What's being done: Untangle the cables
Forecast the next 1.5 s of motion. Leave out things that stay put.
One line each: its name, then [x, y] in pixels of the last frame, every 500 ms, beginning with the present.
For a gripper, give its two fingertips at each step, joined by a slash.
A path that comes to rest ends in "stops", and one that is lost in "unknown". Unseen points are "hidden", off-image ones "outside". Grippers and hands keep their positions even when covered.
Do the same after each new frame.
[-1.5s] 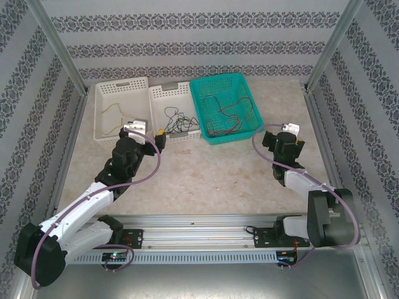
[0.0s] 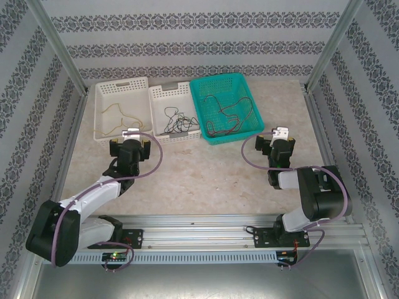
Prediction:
robot's left gripper: [118, 140]/[142, 141] [108, 146]/[130, 143] [115, 144]/[137, 143] [114, 140]/[135, 139]

